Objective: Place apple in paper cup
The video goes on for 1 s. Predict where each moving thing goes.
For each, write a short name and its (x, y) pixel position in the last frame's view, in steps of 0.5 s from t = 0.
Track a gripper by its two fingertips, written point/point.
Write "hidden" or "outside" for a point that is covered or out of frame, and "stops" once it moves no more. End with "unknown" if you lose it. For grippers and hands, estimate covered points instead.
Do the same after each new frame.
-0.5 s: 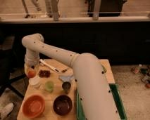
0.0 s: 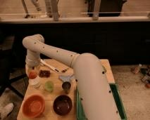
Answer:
robot's right gripper: (32, 75)/(31, 75) (34, 75)/(32, 76) (39, 74)/(27, 77)

